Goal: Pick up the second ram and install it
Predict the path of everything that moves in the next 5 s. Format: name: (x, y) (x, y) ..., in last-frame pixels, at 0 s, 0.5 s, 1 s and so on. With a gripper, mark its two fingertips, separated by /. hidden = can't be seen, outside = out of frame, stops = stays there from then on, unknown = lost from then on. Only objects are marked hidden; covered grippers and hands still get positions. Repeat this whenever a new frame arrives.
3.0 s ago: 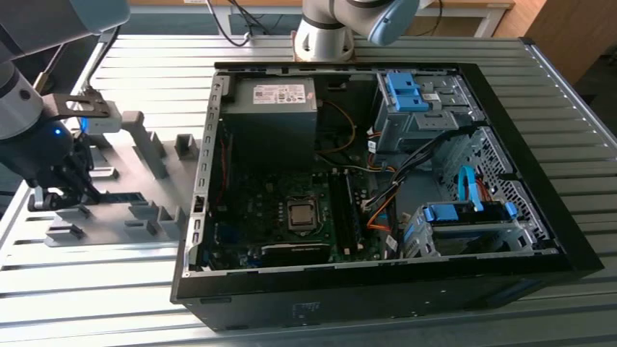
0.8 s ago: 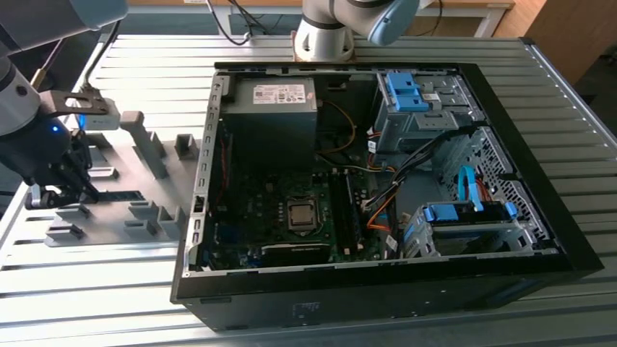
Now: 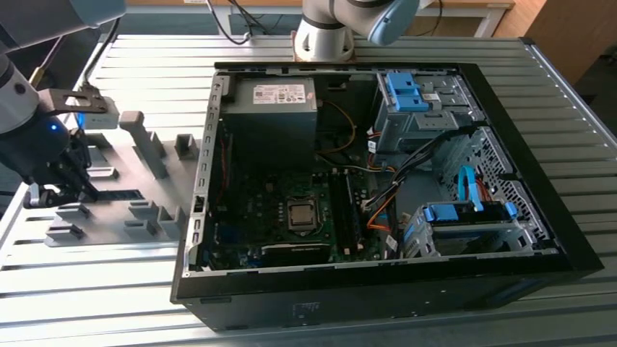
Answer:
green RAM stick: (91, 198) (89, 196) (88, 195) (88, 194) (87, 193) (86, 192) (86, 192) stops

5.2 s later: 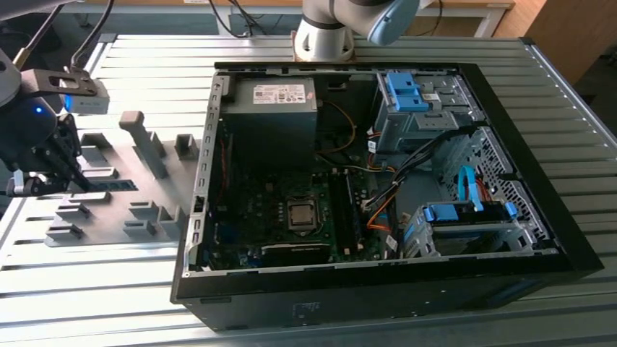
green RAM stick: (82, 188) (81, 187) (80, 186) (80, 186) (79, 184) (78, 183) (78, 182) (77, 181) stops
gripper: (85, 192)/(84, 194) (85, 191)/(84, 194) (84, 191)/(83, 193) (83, 190)/(82, 192) (83, 189)/(82, 192) (82, 188)/(81, 191) (81, 187)/(80, 190) (79, 186)/(79, 189) stops

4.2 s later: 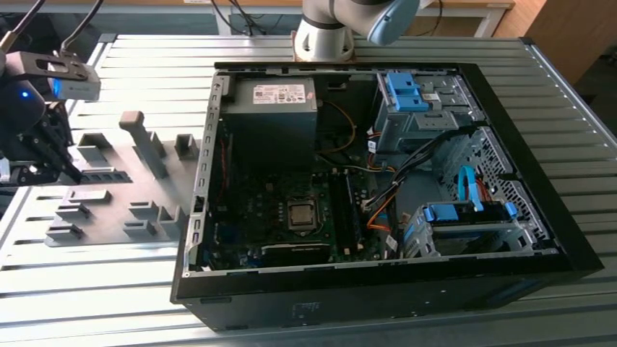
gripper: (78, 184)/(77, 187) (77, 183)/(76, 186) (76, 182)/(75, 185) (75, 181)/(74, 184) (74, 180)/(73, 183) (73, 179)/(72, 182) (72, 179)/(71, 181) stops

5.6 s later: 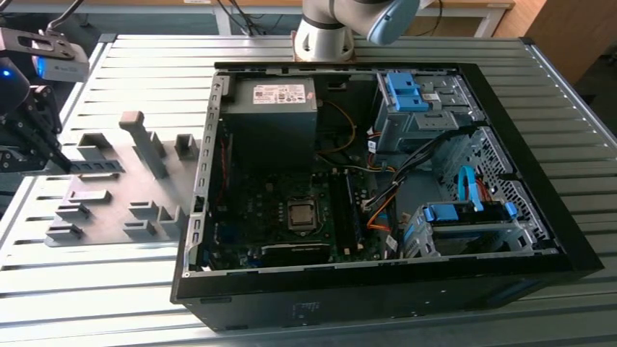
green RAM stick: (67, 169) (65, 167) (65, 166) (64, 165) (63, 164) (62, 162) (61, 161) (60, 160) stops
gripper: (68, 174)/(67, 177) (67, 173)/(66, 176) (66, 172)/(65, 175) (65, 171)/(64, 173) (64, 170)/(62, 172) (62, 168)/(61, 171) (61, 167)/(60, 170) (60, 166)/(59, 169) stops

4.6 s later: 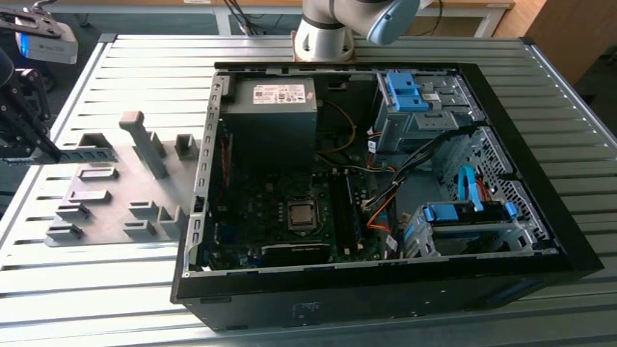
green RAM stick: (58, 157) (57, 156) (56, 155) (55, 154) (54, 153) (53, 152) (52, 151) (50, 150) (49, 148) stops
gripper: (58, 164)/(57, 167) (57, 163)/(56, 166) (57, 163)/(56, 166) (56, 162)/(55, 165) (55, 161)/(54, 164) (54, 160)/(53, 163) (53, 159)/(52, 162) (52, 158)/(51, 160) (51, 156)/(49, 159) stops

